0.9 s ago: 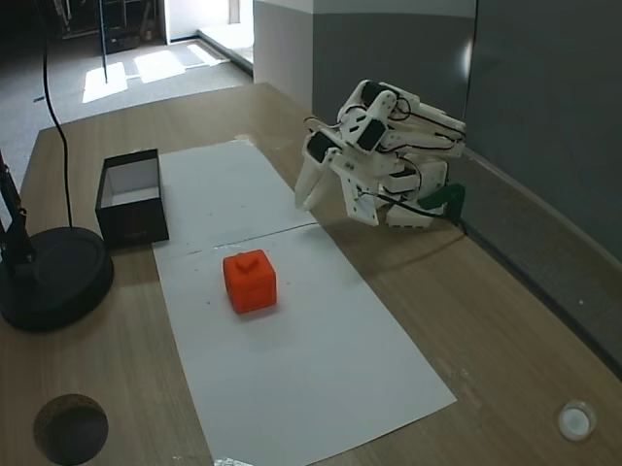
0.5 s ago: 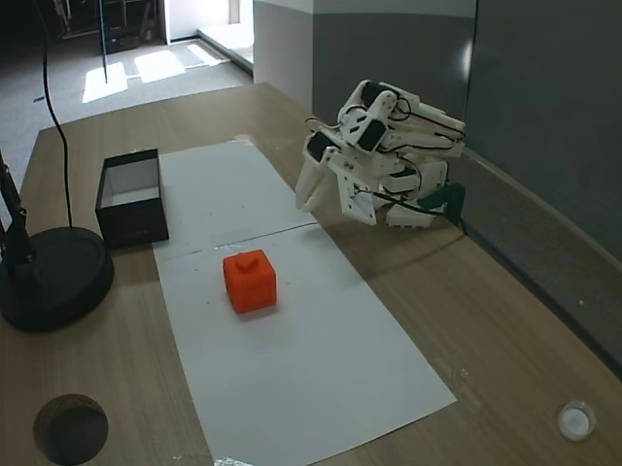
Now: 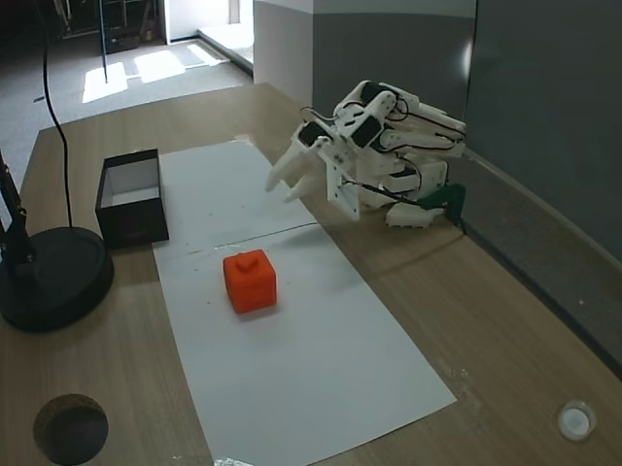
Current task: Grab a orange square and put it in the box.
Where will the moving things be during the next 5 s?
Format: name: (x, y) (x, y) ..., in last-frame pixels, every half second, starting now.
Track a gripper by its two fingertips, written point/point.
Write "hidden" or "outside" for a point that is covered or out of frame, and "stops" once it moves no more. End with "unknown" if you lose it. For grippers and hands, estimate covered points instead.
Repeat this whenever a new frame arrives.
orange cube: (250, 282) (250, 282) (250, 282) (250, 282) (250, 282) (248, 274) (245, 267) (244, 263) (243, 255) (168, 130) (147, 127)
white robot gripper: (267, 190)/(286, 201) (258, 183)/(295, 200) (248, 175)/(304, 199) (218, 262)/(280, 243) (238, 293)/(289, 261) (224, 283)/(277, 255) (209, 273)/(265, 249) (218, 268)/(260, 246) (230, 257)/(257, 238) (157, 118)/(182, 117) (136, 114)/(159, 119)

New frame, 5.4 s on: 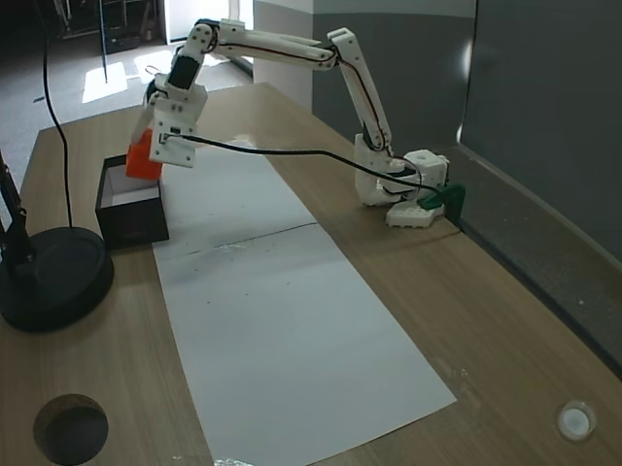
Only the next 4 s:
orange cube: (145, 155) (144, 175) (141, 188) stops
white robot gripper: (133, 144)/(155, 151) (117, 146)/(152, 158) (134, 130)/(160, 141) (224, 62)/(230, 69) (294, 53)/(297, 59) (306, 77)/(309, 83) (294, 89)/(296, 96) (283, 181)/(288, 187) (295, 211)/(302, 216)

